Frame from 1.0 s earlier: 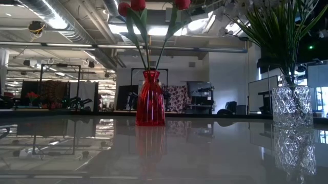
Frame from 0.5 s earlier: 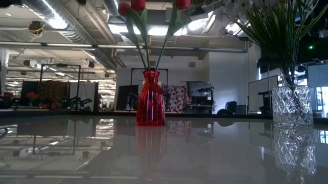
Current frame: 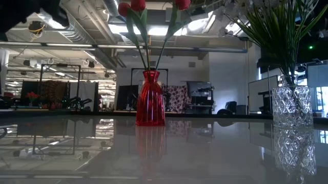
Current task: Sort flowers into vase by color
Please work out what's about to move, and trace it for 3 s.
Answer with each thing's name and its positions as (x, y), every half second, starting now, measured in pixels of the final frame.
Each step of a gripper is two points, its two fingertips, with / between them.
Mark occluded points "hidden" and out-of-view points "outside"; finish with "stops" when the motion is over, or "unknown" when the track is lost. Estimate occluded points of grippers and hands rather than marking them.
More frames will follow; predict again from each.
robot's left gripper: outside (74, 8)/outside (82, 46)/(77, 36) stops

